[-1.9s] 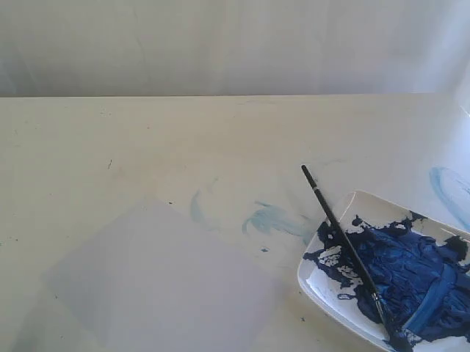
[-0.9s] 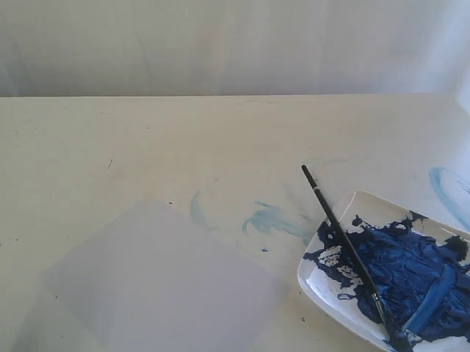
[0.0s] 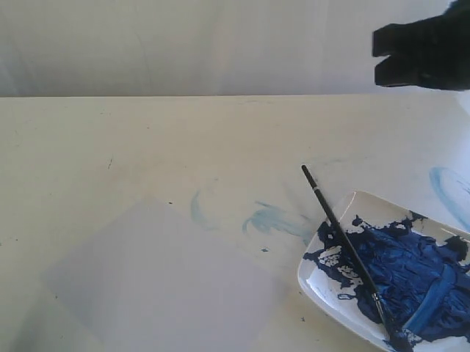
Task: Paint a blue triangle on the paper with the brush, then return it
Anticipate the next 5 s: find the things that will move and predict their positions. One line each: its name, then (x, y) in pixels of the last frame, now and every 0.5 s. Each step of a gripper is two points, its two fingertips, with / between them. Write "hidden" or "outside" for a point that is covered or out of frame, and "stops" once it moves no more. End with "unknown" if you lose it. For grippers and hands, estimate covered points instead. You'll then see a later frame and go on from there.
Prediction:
black paintbrush: (355, 257) (355, 257) (355, 257) (355, 257) (355, 257) (355, 257) (356, 252) (356, 249) (365, 193) (391, 133) (410, 175)
robot's right gripper: (383, 81)/(383, 81) (337, 111)/(337, 111) (318, 162)/(321, 161) (308, 181)/(329, 174) (307, 192)/(327, 185) (308, 209)/(329, 202) (309, 208)/(327, 202) (319, 204)/(326, 202) (326, 132)/(334, 130) (380, 53)/(391, 51) (403, 133)/(414, 130)

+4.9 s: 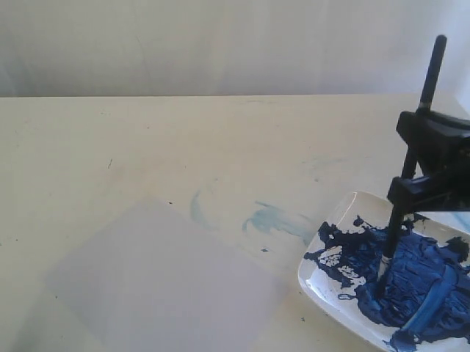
black paintbrush: (408, 170) (419, 192) (431, 199) (430, 205) (440, 185) (459, 260) (464, 258) (457, 200) (457, 173) (463, 166) (461, 169)
robot's right gripper: (404, 123)/(414, 120) (414, 147)/(425, 144) (427, 156)/(438, 154) (422, 166)/(433, 163) (437, 133)/(448, 130) outside (464, 150)/outside (445, 144)/(456, 142) (429, 143)/(440, 140) outside outside

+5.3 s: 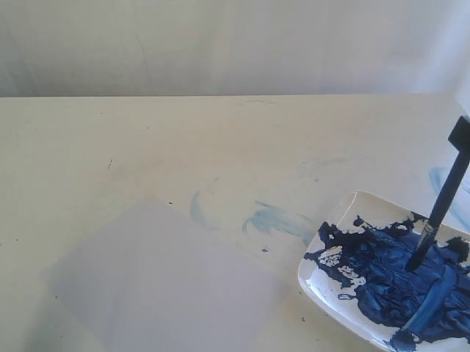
black paintbrush: (460, 167) (461, 156) (456, 137) (437, 135) (335, 98) (179, 90) (128, 121) (122, 145) (120, 163) (121, 173) (123, 179)
robot's left gripper: outside outside (77, 188)/(79, 188) (90, 235)/(91, 235) (83, 256)/(85, 256) (80, 255)/(82, 255) (76, 261)/(78, 261) stops
robot's right gripper: outside outside outside (463, 48)/outside (375, 3)/(386, 3) (149, 51)/(159, 45) (103, 70)/(113, 66) (104, 106)/(113, 102) (105, 122)/(114, 118) (105, 127)/(114, 123) (108, 140)/(116, 137)

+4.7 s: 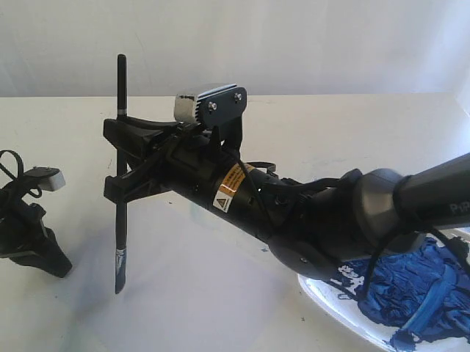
black paintbrush: (121, 175) (125, 182) (135, 170) (145, 160) (151, 144) (147, 113) (143, 123) (129, 134) (142, 161) (135, 168) (131, 176)
robot's right gripper: (106, 131)/(115, 128) (110, 138)/(118, 134) (120, 128)/(128, 125) (125, 125)/(133, 121) (136, 116)/(145, 112) (128, 75)/(138, 72) (119, 81)/(124, 75) (95, 94)/(98, 90) (105, 121)/(108, 117) (103, 131)/(105, 128) (98, 134)/(101, 131)

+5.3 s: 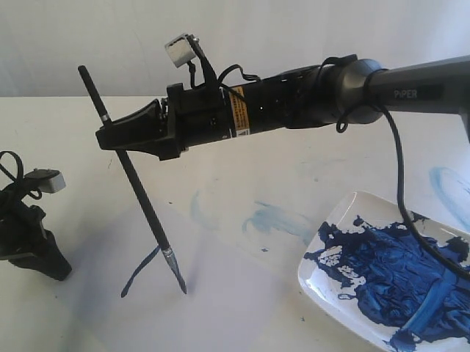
black paintbrush: (133, 180) (133, 180) (132, 178) (133, 179) (133, 182) (134, 186) (134, 185) (133, 180) (133, 171) (133, 159) (132, 147)
robot's right gripper: (100, 143)/(103, 139) (100, 144)/(103, 140) (100, 142)/(103, 138) (100, 143)/(103, 139) (95, 122)/(98, 120) (98, 137)/(101, 134) (101, 146)/(104, 143) (102, 138)/(105, 135) (105, 131)/(108, 128) (108, 120)/(112, 117) (109, 108)/(113, 106)

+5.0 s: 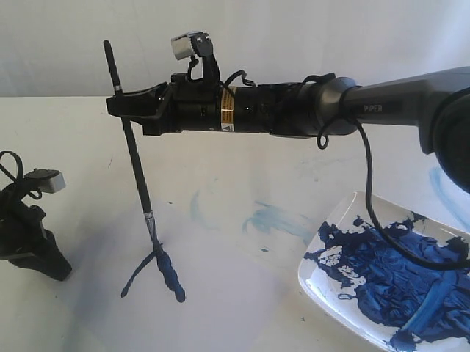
black paintbrush: (132, 147) (112, 131) (90, 128) (79, 160) (104, 157) (106, 165) (97, 169) (111, 173) (118, 176) (119, 178) (120, 180)
robot's right gripper: (109, 108)/(113, 106) (95, 80)/(99, 76) (24, 87)/(32, 82) (36, 117)/(48, 113) (80, 104)/(92, 100) (79, 136)/(91, 130) (80, 124)/(91, 120) (102, 124)/(112, 122) (105, 135)/(115, 134) stops

